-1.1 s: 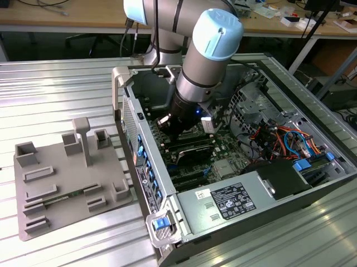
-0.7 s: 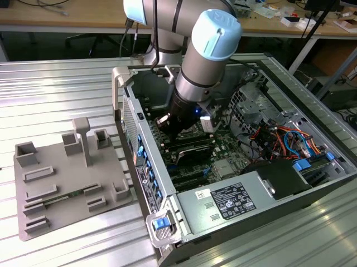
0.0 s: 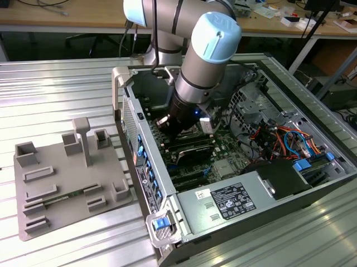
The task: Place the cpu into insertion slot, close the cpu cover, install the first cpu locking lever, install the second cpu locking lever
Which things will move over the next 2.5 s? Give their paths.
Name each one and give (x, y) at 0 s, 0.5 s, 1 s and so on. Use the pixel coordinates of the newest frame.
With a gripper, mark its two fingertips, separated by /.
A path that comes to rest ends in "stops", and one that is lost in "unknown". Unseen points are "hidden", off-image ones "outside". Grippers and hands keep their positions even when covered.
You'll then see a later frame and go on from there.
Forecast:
gripper: (173, 137)/(173, 137) (174, 137)/(174, 137) (181, 134)/(181, 134) (185, 131)/(185, 131) (187, 126)/(187, 126) (190, 122)/(190, 122)

